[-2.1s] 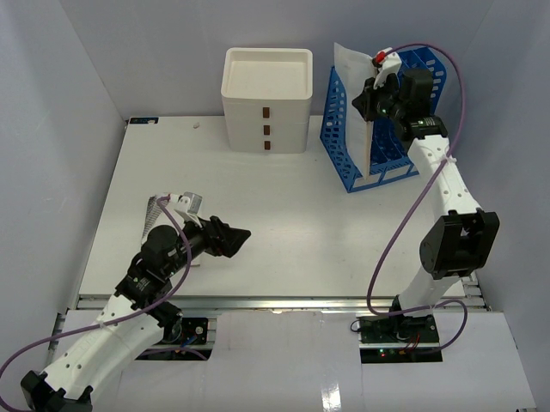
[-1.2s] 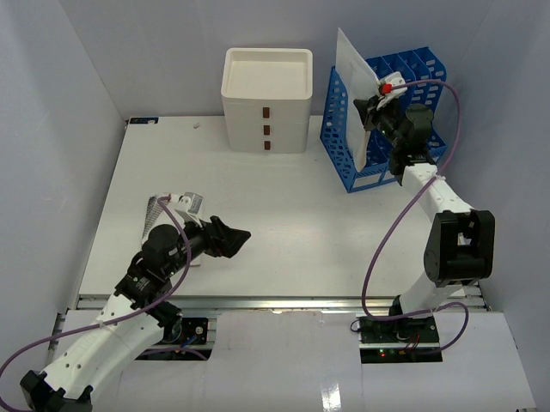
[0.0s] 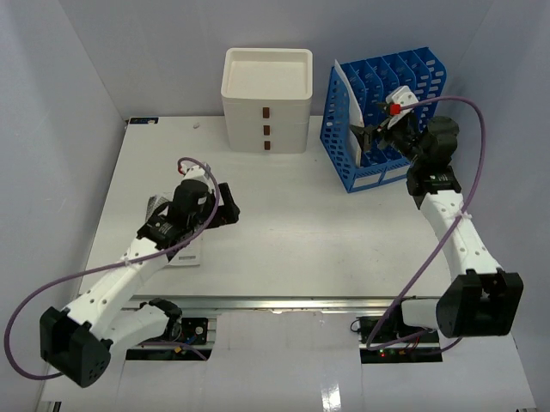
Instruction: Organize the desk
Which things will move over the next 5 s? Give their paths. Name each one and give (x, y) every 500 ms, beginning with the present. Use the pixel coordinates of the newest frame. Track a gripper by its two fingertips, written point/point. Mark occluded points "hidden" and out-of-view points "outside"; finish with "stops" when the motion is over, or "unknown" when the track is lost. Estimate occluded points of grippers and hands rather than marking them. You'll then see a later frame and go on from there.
printed paper booklet: (173, 230) (173, 230) (173, 230) (173, 230) (173, 230) (176, 229) (226, 230) (251, 232) (256, 233) (256, 234) (248, 239)
robot's left gripper: (209, 214)/(236, 209) (182, 208)/(207, 201) (186, 215)/(209, 212) (145, 202)/(167, 189) (149, 215)/(168, 202) (155, 213)/(160, 209) (191, 219)/(192, 218) (221, 212)/(221, 211) (234, 209)/(234, 208) (235, 207)/(235, 206) (234, 210)/(236, 197)
robot's right gripper: (351, 124)/(376, 104) (338, 198)/(349, 177) (334, 220)/(343, 198) (335, 224)/(342, 200) (335, 224)/(342, 200) (335, 224)/(343, 199) (334, 226)/(339, 203) (294, 231)/(300, 210) (237, 234)/(252, 212) (239, 242)/(255, 221) (254, 223)/(254, 223)

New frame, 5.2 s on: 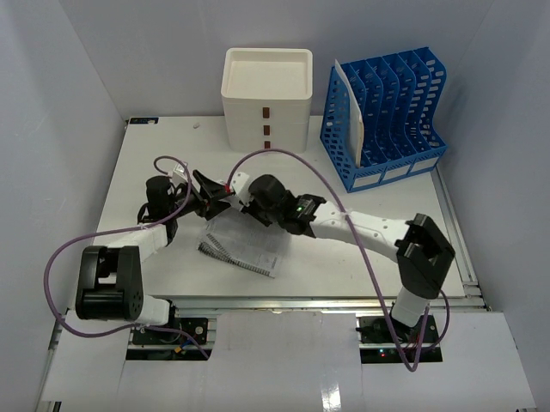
printed paper booklet: (245, 241) (261, 206) (267, 192) (268, 182) (265, 186) (262, 194) (259, 200) (257, 201) (254, 199) (261, 205) (278, 198)
robot's left gripper: (229, 203)/(234, 190) (207, 193)/(220, 187) (202, 184)/(221, 194) (221, 189)/(230, 200) (209, 176)/(225, 189) (222, 182)/(234, 197) (237, 194)/(237, 194) (234, 172)/(234, 172) (239, 185)/(239, 185) (242, 193)/(242, 193) (232, 163)/(242, 185)
robot's right gripper: (258, 207)/(258, 207) (284, 166)/(284, 165) (301, 163)/(302, 162) (298, 166)/(298, 165) (298, 166)/(298, 166) (295, 170)/(296, 169) (293, 184)/(294, 183) (282, 235)/(278, 199) (275, 208)/(272, 174) (271, 203)/(270, 197) (293, 194)/(292, 193)

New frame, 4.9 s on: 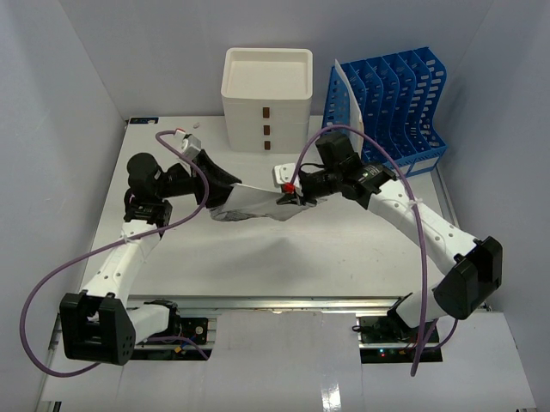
flat white document: (350, 114) (350, 114) (350, 114) (362, 113) (358, 114) (352, 114) stops
printed paper booklet: (265, 202) (314, 187) (354, 158) (405, 144) (409, 142) (392, 138) (390, 132) (386, 123) (379, 114) (372, 107) (368, 107)
robot's left gripper: (241, 181)/(243, 192) (214, 170)/(232, 187) (223, 203)/(236, 216) (222, 209)/(236, 223) (222, 212)/(236, 226) (223, 213)/(237, 226) (224, 214)/(238, 226) stops
robot's right gripper: (277, 202)/(277, 200) (326, 191)/(326, 189) (366, 167)/(367, 166) (410, 168)/(412, 168) (411, 160)/(413, 160) (395, 155)/(396, 155) (394, 149)/(395, 149) (388, 140)/(389, 139) (385, 125)/(386, 125) (367, 117)/(369, 117) (356, 118)/(380, 114)

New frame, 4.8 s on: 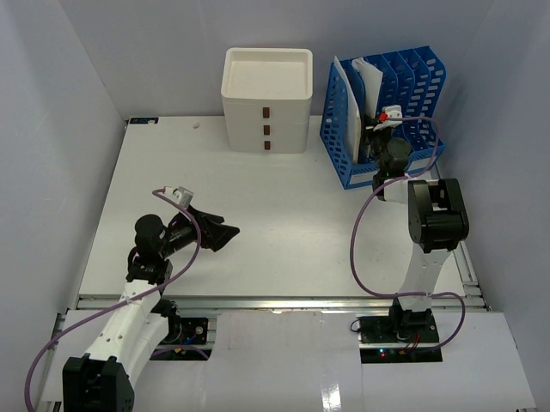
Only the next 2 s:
printed paper booklet: (369, 103) (368, 115) (368, 123) stops
robot's left gripper: (224, 218)/(238, 228) (225, 219)/(239, 229) (228, 210)/(241, 218) (215, 205)/(233, 217) (212, 206)/(231, 219)
robot's right gripper: (366, 114)/(369, 114) (356, 140)/(383, 133) (358, 155)/(384, 140) (365, 212)/(390, 194) (371, 222)/(399, 211)

